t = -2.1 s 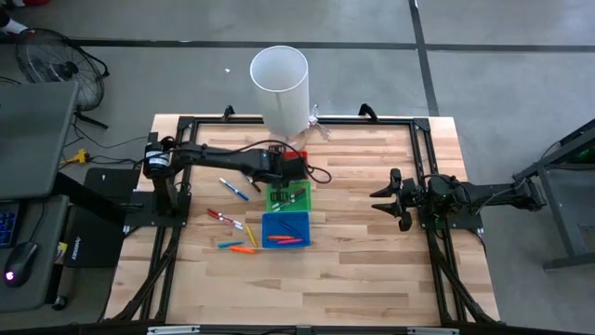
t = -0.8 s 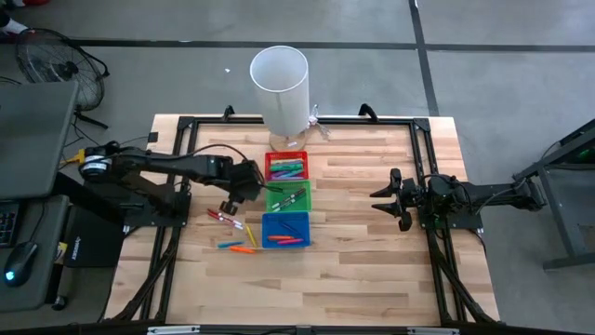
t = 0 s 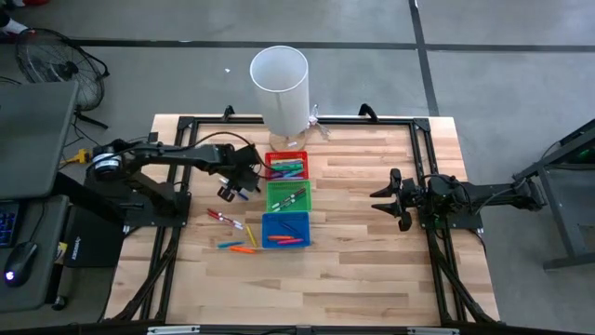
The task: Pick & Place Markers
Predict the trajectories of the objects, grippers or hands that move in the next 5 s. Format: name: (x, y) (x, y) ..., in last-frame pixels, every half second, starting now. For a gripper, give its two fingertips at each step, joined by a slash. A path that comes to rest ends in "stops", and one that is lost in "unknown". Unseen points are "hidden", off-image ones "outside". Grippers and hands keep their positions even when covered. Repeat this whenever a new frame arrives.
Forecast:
robot's left gripper: (250, 180)/(247, 184) (252, 180)/(249, 184) (250, 182)/(247, 186) (247, 186)/(245, 190) (246, 188)/(245, 189) (246, 186)/(246, 186) (248, 180)/(248, 180) (249, 178)/(249, 178) (265, 181)/(265, 182) (287, 188)/(287, 188) (293, 191)/(293, 191)

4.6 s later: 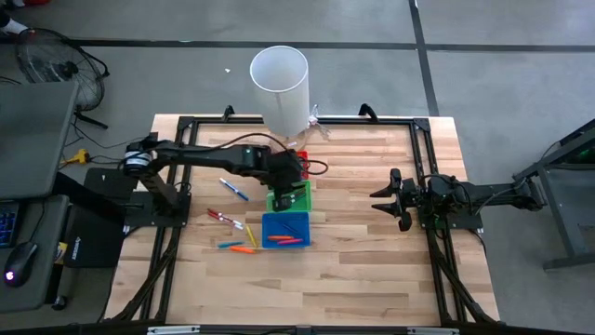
robot's left gripper: (292, 188)/(292, 189) (294, 190)/(294, 191) (292, 192)/(293, 193) (287, 193)/(288, 195) (287, 194)/(288, 196) (286, 193)/(287, 195) (286, 192)/(287, 196) (277, 187)/(278, 192) (255, 194)/(257, 198) (243, 199)/(244, 203) (239, 195)/(240, 200)

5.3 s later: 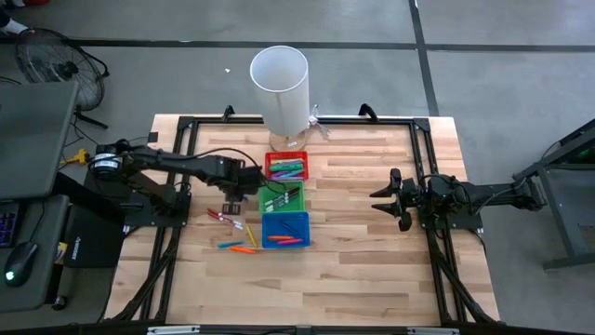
robot's left gripper: (241, 189)/(241, 193) (238, 188)/(233, 199) (237, 189)/(231, 198) (240, 184)/(234, 194) (238, 187)/(232, 196) (236, 191)/(230, 200) (234, 194)/(229, 201) (232, 196)/(230, 200) (232, 199)/(231, 200) (236, 196)/(236, 197) (241, 194)/(241, 195)

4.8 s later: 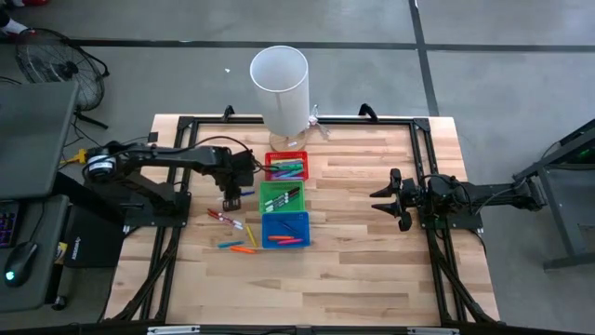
blue-capped marker: (236, 195) (250, 194) (264, 193) (276, 192) (275, 194) stops
robot's left gripper: (239, 196)/(239, 196) (253, 193)/(253, 194) (270, 189)/(270, 189) (279, 188)/(279, 188) (283, 189)/(284, 190) (281, 192)/(282, 193) (276, 195)/(277, 197) (275, 195)/(276, 197) (276, 193)/(278, 199) (274, 187)/(277, 194) (260, 188)/(263, 196)

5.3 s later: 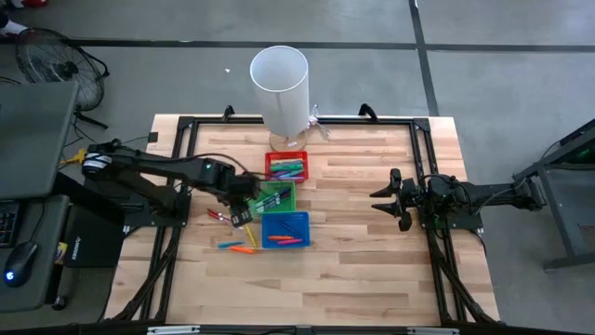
red-capped marker: (225, 221) (225, 221) (225, 221) (225, 221) (225, 221) (225, 221) (225, 221) (225, 227) (225, 234) (225, 239) (225, 240)
robot's left gripper: (244, 198)/(247, 205) (225, 215)/(226, 222) (225, 214)/(226, 221) (228, 213)/(228, 221) (231, 210)/(230, 217) (231, 207)/(231, 215) (233, 209)/(232, 217) (232, 215)/(232, 215) stops

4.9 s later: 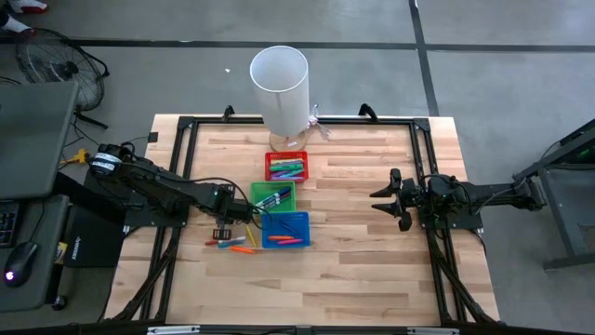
red-capped marker: (224, 216) (226, 214) hidden hidden hidden hidden hidden hidden hidden hidden (271, 196)
red-capped marker: (225, 241) (225, 235) (225, 231) (226, 223) (226, 219) stops
robot's left gripper: (232, 214)/(232, 215) (233, 219)/(233, 219) (231, 212)/(231, 212) (240, 208)/(240, 208) (264, 200)/(264, 200) (276, 191)/(276, 192) (275, 194)/(275, 194) (274, 193)/(274, 193) (273, 193)/(275, 196) (271, 194)/(273, 197) (259, 193)/(260, 196)

